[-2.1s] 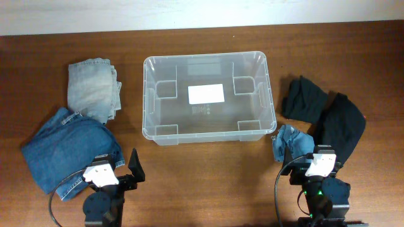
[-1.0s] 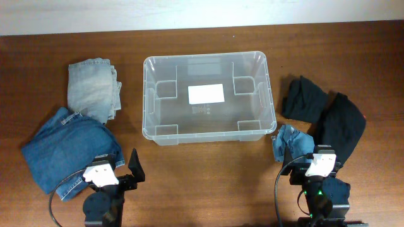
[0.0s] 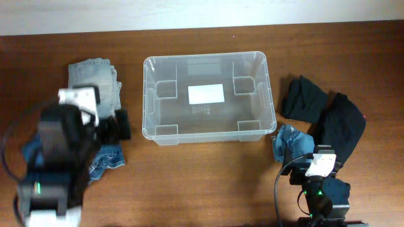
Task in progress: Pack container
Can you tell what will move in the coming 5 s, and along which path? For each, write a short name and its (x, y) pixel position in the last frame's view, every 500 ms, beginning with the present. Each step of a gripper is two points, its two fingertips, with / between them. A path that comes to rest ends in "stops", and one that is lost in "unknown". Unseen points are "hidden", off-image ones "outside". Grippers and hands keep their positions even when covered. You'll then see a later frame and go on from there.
dark blue folded jeans: (72, 153) (72, 153) (72, 153) (76, 146) (85, 112) (94, 77) (162, 75) (226, 80) (215, 84) stops
light blue folded jeans: (93, 90) (93, 90) (93, 90) (93, 90) hidden hidden hidden (105, 82) stops
robot's left gripper: (86, 115)/(125, 110) (39, 164)/(59, 139) (36, 179)/(44, 155) (55, 162)/(64, 147) (71, 143)/(72, 140) (53, 87)/(57, 86) (182, 46)/(186, 46) (222, 71)/(226, 69) (167, 76)/(176, 71) (156, 77)/(178, 75) (188, 81)/(191, 81)

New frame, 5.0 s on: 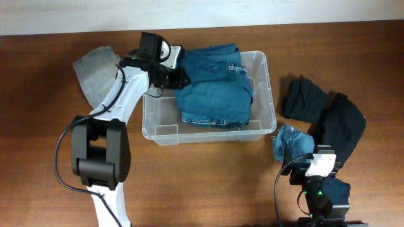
dark blue folded jeans: (214, 87) (217, 96) (217, 100) (215, 106) (214, 110) stops
light blue folded jeans: (105, 82) (105, 82) (105, 82) (105, 82) (105, 82) (105, 82) (105, 82) (106, 82) (106, 82) (114, 86) (115, 52)
clear plastic bin: (208, 97) (209, 101) (209, 103) (208, 105) stops
robot's left gripper: (188, 81)/(191, 81) (194, 97)/(196, 97) (182, 75)/(192, 75) (212, 99)/(212, 99) (203, 75)/(209, 79) (238, 138)/(240, 144) (186, 61)/(204, 69) (57, 87)/(81, 71) (89, 98)/(101, 83) (109, 95)/(110, 94) (96, 54)/(98, 53)

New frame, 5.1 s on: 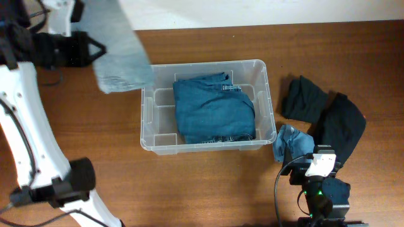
dark blue folded jeans: (213, 110) (213, 110) (221, 111) (229, 112) stops
light blue folded jeans: (115, 43) (175, 91) (205, 93) (221, 88) (210, 98) (199, 108) (193, 112) (192, 116) stops
clear plastic bin: (207, 107) (207, 107) (216, 107) (225, 108) stops
robot's left gripper: (108, 49)/(110, 49) (188, 92)/(190, 92) (185, 113)/(187, 113) (223, 88)/(225, 89) (200, 114)/(202, 115) (172, 117)/(184, 119) (176, 78)/(182, 80) (181, 105)/(185, 107) (195, 127)/(204, 132) (197, 142)/(205, 148) (95, 67)/(136, 69)

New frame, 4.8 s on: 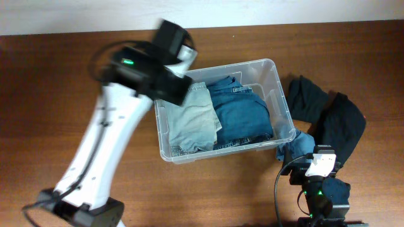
dark blue folded jeans: (232, 113) (232, 113) (232, 113) (232, 113) (228, 115) (211, 116) (207, 117) stops
light blue folded jeans: (191, 118) (191, 118) (191, 118) (191, 118) (187, 118) (170, 118) (167, 119) stops
clear plastic bin: (223, 110) (223, 110) (223, 110) (223, 110) (218, 111) (200, 113) (196, 113) stops
long black garment with red tag: (340, 131) (340, 131) (340, 131) (340, 131) (340, 131) (340, 131) (340, 131) (339, 130) (339, 125) (343, 102) (284, 87)
robot's left gripper: (161, 82)/(180, 89) (71, 78)/(114, 75) stops
robot's right gripper: (284, 148)/(316, 148) (290, 136)/(325, 136) (271, 129)/(301, 120) (270, 82)/(289, 84) (284, 109)/(284, 109) (260, 108)/(260, 108) (351, 91)/(368, 115) (345, 124)/(360, 147) (337, 126)/(342, 136) (350, 111)/(350, 111) (260, 89)/(260, 89)

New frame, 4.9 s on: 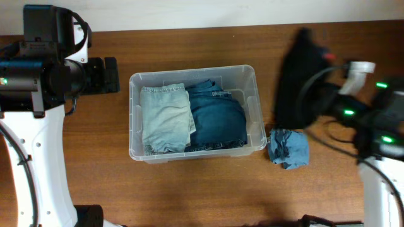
long black garment with red tag: (302, 82) (211, 105) (214, 110) stops
small black folded garment: hidden (303, 100) (303, 100) (303, 100) (303, 100) (303, 100) (300, 97) (300, 98) (301, 99) (301, 99) (292, 92)
robot's right gripper: (287, 84)/(287, 84) (210, 103)/(211, 103) (214, 109)/(229, 111) (243, 79)/(268, 79) (327, 87)/(349, 106) (311, 103)/(325, 115) (310, 98)/(312, 101) (291, 65)/(313, 69) (317, 95)/(337, 111) (304, 95)/(321, 109) (299, 104)/(302, 106)

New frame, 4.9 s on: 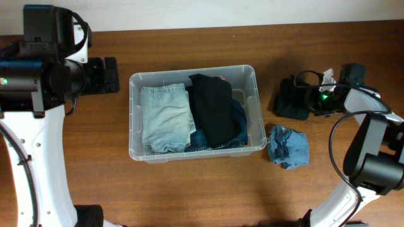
small black folded garment: (294, 98) (282, 67) (219, 88) (199, 101) (197, 102) stops
small blue crumpled garment: (288, 147) (288, 147) (288, 147) (288, 147) (288, 147) (288, 147) (288, 147) (288, 147) (288, 147) (285, 149) (291, 137)
robot's right gripper: (298, 102)/(302, 104) (290, 65)/(293, 66) (212, 94)/(213, 94) (194, 106)/(203, 108) (212, 86)/(221, 85) (194, 105)/(195, 104) (190, 98)/(215, 94) (304, 76)/(329, 92) (300, 133)/(319, 152) (287, 146)/(295, 156) (289, 142)/(291, 144)

